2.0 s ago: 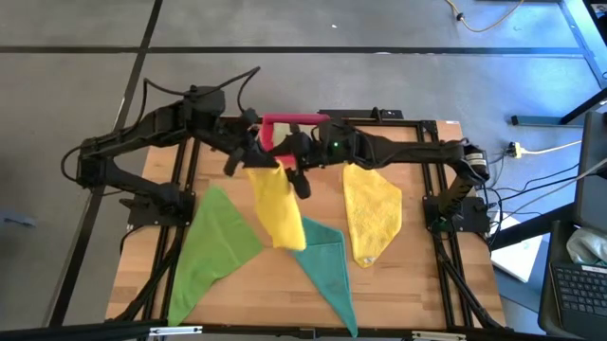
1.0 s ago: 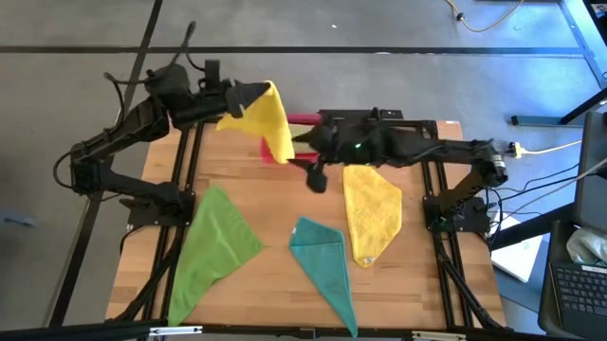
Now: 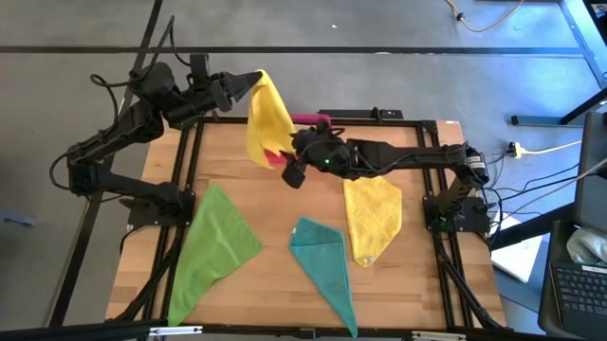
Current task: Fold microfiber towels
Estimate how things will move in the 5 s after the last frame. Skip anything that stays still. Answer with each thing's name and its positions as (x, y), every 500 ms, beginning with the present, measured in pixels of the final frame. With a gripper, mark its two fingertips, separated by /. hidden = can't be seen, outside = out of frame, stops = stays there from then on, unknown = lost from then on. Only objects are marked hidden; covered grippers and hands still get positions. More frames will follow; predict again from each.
bright yellow towel: (269, 123) (271, 122) (277, 121) (279, 127) (275, 129) (277, 135) (281, 136) (283, 144) (282, 146) (283, 152) (286, 161)
robot's left gripper: (261, 73)/(261, 73) (258, 68)/(258, 68) (261, 75)/(261, 75) (261, 76)/(261, 76) (261, 77)/(261, 77) (270, 89)/(270, 89) (285, 103)/(285, 103) (272, 98)/(272, 98) (277, 102)/(277, 102) (279, 111)/(279, 111) (278, 124)/(278, 124)
robot's right gripper: (280, 151)/(291, 135) (271, 181)/(278, 166) (291, 148)/(300, 137) (284, 141)/(292, 131) (267, 140)/(274, 127) (259, 120)/(268, 108) (264, 113)/(274, 101) (269, 114)/(279, 102) (271, 114)/(281, 102) (277, 114)/(278, 113) (304, 110)/(305, 109)

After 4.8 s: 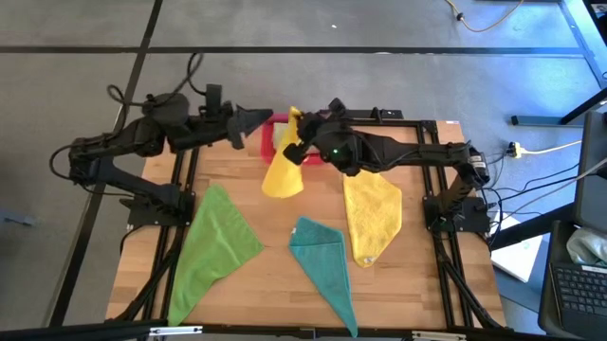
robot's left gripper: (275, 112)/(275, 112) (281, 129)/(281, 129) (284, 147)/(284, 154) (291, 137)/(293, 155) (291, 128)/(295, 145) (285, 119)/(293, 136) (287, 117)/(294, 132) (286, 121)/(292, 134) (286, 125)/(291, 136) (285, 135)/(285, 135) (277, 126)/(277, 126)
robot's right gripper: (296, 113)/(298, 112) (295, 121)/(295, 120) (294, 126)/(294, 125) (290, 131)/(290, 130) (292, 134)/(292, 133) (292, 136)/(292, 135) (293, 139)/(294, 138) (293, 139)/(293, 138) (292, 140)/(292, 139) (291, 141)/(292, 140) (287, 138)/(287, 136)

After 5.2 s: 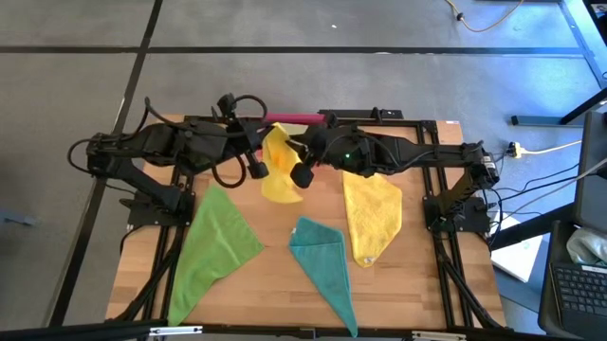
bright yellow towel: (281, 167) (274, 160) (274, 162) (273, 162) (269, 170) (270, 168) (273, 170) stops
robot's right gripper: (286, 142)/(289, 137) (282, 158)/(288, 150) (273, 173)/(277, 162) (269, 168)/(273, 158) (272, 159)/(276, 149) (268, 158)/(272, 149) (269, 156)/(275, 149) (281, 161)/(285, 156) (290, 160)/(292, 158) stops

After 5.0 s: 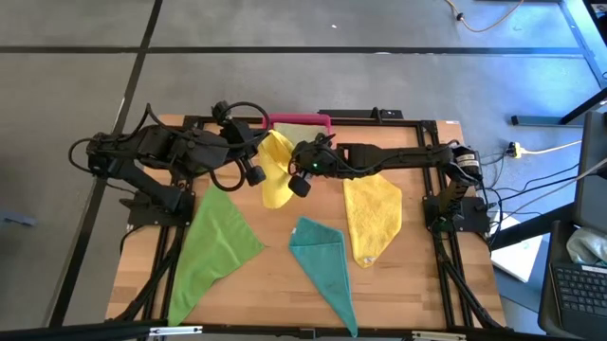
bright yellow towel: (277, 169) (276, 169) (274, 168) (272, 168) (273, 174) (278, 188) (281, 214) (285, 211) (285, 200) (283, 211) (283, 214)
robot's left gripper: (270, 131)/(270, 131) (270, 131)/(270, 131) (266, 129)/(266, 129) (264, 129)/(264, 129) (254, 134)/(254, 134) (249, 172)/(249, 172) (239, 175)/(239, 175) (241, 184)/(241, 184) (237, 170)/(237, 170) (239, 188)/(239, 188) (235, 169)/(235, 169)
robot's right gripper: (293, 163)/(294, 161) (295, 165)/(296, 165) (299, 161)/(300, 160) (300, 162)/(300, 162) (307, 159)/(307, 159) (319, 200)/(319, 200) (336, 200)/(336, 200) (325, 164)/(325, 164) (322, 153)/(322, 153) (322, 194)/(322, 193) (320, 157)/(320, 156)

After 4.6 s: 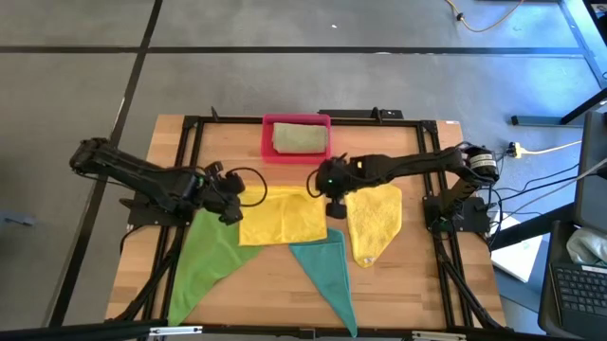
robot's left gripper: (239, 190)/(239, 190) (234, 168)/(234, 168) (236, 186)/(236, 186) (239, 205)/(239, 205) (242, 220)/(242, 220) (242, 223)/(242, 223) (241, 230)/(241, 230) (242, 229)/(243, 232) (241, 231)/(243, 235) (241, 230)/(242, 234) (236, 216)/(238, 220)
robot's right gripper: (325, 191)/(325, 190) (320, 156)/(321, 156) (319, 178)/(319, 178) (319, 204)/(319, 204) (320, 213)/(320, 212) (321, 216)/(321, 215) (322, 220)/(322, 219) (322, 222)/(322, 217) (325, 230)/(324, 225) (333, 230)/(331, 224) (331, 211)/(331, 205)

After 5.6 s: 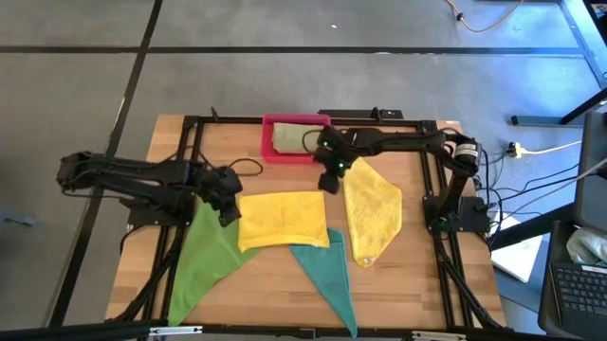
bright yellow towel: (283, 220) (283, 220) (283, 220) (283, 220) (284, 222) (289, 223) (306, 216) (312, 214) (312, 214) (311, 214) (306, 212)
robot's left gripper: (239, 214)/(241, 217) (242, 203)/(244, 205) (244, 196)/(246, 199) (245, 187)/(247, 190) (252, 182)/(254, 185) (262, 186)/(263, 190) (271, 187)/(273, 190) (271, 203)/(272, 206) (268, 203)/(270, 206) (261, 214)/(261, 216) (257, 226)/(257, 229)
robot's right gripper: (319, 189)/(322, 182) (317, 192)/(321, 182) (316, 201)/(319, 191) (318, 201)/(320, 195) (321, 210)/(321, 209) (322, 211)/(323, 211) (352, 211)/(353, 210) (341, 196)/(343, 191) (298, 201)/(299, 196) (283, 214)/(283, 209) (277, 193)/(279, 188)

